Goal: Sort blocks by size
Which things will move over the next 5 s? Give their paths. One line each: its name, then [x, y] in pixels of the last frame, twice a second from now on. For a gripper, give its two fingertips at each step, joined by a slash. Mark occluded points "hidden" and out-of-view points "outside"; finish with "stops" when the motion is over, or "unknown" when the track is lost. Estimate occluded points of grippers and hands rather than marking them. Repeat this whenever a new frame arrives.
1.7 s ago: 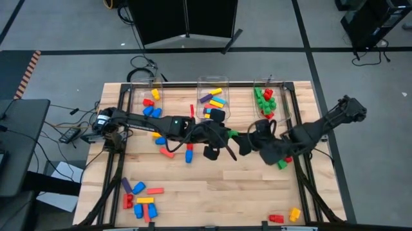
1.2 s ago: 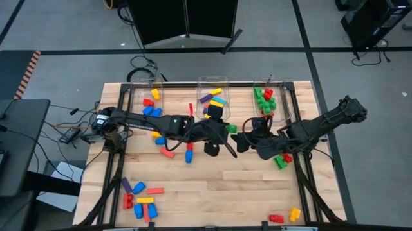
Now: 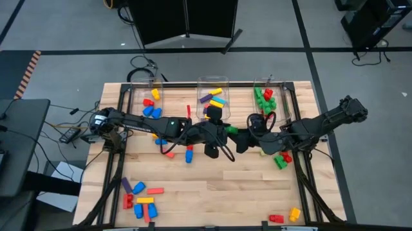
green toy block: [231, 130] [231, 131] [231, 131] [232, 132] hidden [240, 141] [241, 144] [241, 144] [242, 145] hidden hidden
robot's left gripper: [229, 125]/[229, 132] [229, 127]/[229, 134] [229, 126]/[228, 134] [230, 122]/[230, 132] [223, 122]/[223, 132] [209, 128]/[209, 138] [180, 130]/[181, 139] [171, 134]/[172, 142] [175, 133]/[176, 141] [175, 123]/[178, 131] [174, 118]/[177, 126]
robot's right gripper: [227, 133]/[232, 130] [228, 133]/[233, 131] [227, 133]/[232, 131] [227, 133]/[230, 132] [235, 136]/[235, 136] [237, 145]/[237, 145] [235, 145]/[236, 144] [234, 140]/[243, 137] [237, 146]/[243, 144] [242, 133]/[248, 129] [262, 93]/[268, 91]

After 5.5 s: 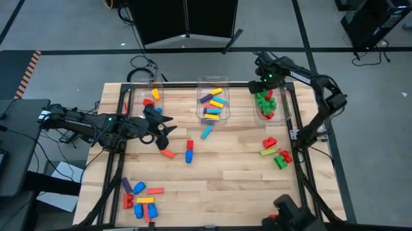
robot's left gripper: [174, 119]/[177, 126] [174, 119]/[177, 127] [172, 112]/[177, 119] [167, 120]/[171, 127] [168, 124]/[171, 131] [169, 127]/[172, 136] [172, 129]/[175, 140] [178, 143]/[184, 151] [181, 144]/[190, 149] [186, 152]/[197, 155] [185, 152]/[196, 154]
robot's right gripper: [258, 93]/[264, 91] [254, 97]/[265, 94] [261, 88]/[273, 86] [261, 98]/[271, 96] [251, 115]/[261, 112] [247, 124]/[256, 120] [246, 126]/[255, 122] [246, 125]/[255, 120] [248, 124]/[257, 119] [250, 130]/[256, 122] [251, 132]/[255, 122]

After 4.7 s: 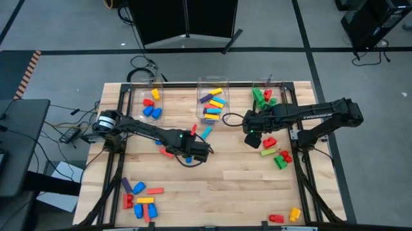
blue toy block: [189, 157] [189, 157] [188, 157] [186, 163] [183, 177] hidden hidden [149, 102] [152, 105] stops
robot's left gripper: [185, 151]/[197, 154] [184, 152]/[195, 155] [185, 153]/[193, 155] [185, 160]/[190, 162] [183, 172]/[188, 174] [171, 138]/[176, 141] [147, 103]/[152, 105] [151, 100]/[156, 101] stops
robot's right gripper: [251, 131]/[255, 123] [251, 131]/[255, 122] [249, 131]/[253, 122] [248, 131]/[252, 122] [243, 132]/[247, 123] [239, 132]/[243, 124] [232, 130]/[237, 122] [228, 123]/[235, 118] stops

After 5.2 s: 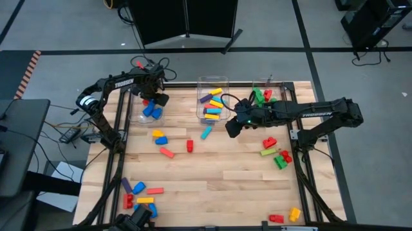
robot's left gripper: [151, 101]/[156, 103] [151, 100]/[159, 104] [146, 93]/[155, 98] [151, 112]/[161, 116] [153, 144]/[162, 151] [154, 164]/[164, 168] [142, 178]/[152, 185] [138, 182]/[146, 191] [139, 186]/[146, 194] [138, 188]/[142, 192] [149, 189]/[153, 193]
robot's right gripper: [228, 123]/[234, 118] [228, 123]/[234, 118] [228, 123]/[234, 118] [228, 126]/[234, 120] [229, 134]/[233, 126] [233, 137]/[236, 128] stops

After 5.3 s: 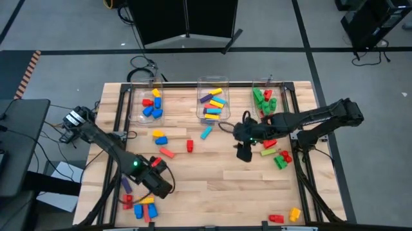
robot's left gripper: [157, 182]/[161, 185] [150, 136]/[154, 139] [147, 105]/[151, 108] [148, 97]/[153, 101] [148, 97]/[153, 100] [148, 94]/[154, 98] [149, 88]/[156, 92] [167, 104]/[173, 109] [174, 128]/[179, 135] [177, 135]/[183, 142] [184, 142]/[188, 150]
robot's right gripper: [234, 148]/[236, 139] [235, 157]/[238, 149] [227, 151]/[231, 145] [225, 152]/[229, 146] [224, 151]/[228, 146] [224, 151]/[228, 146] [225, 153]/[229, 148] [247, 154]/[252, 149] [257, 144]/[262, 138] [254, 142]/[262, 134] [256, 147]/[264, 139]

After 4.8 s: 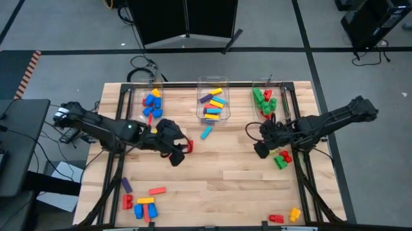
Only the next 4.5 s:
red two-stud block: hidden hidden [270, 142] hidden hidden hidden hidden hidden hidden [236, 137]
robot's left gripper: [184, 137]/[188, 146] [178, 142]/[181, 150] [174, 142]/[177, 151] stops
robot's right gripper: [254, 146]/[262, 137] [267, 147]/[277, 138] [271, 148]/[282, 139] [270, 150]/[277, 140] [276, 150]/[275, 140] [272, 148]/[272, 139] [271, 148]/[270, 136] [270, 148]/[269, 141] [265, 146]/[265, 143] [252, 147]/[253, 146]

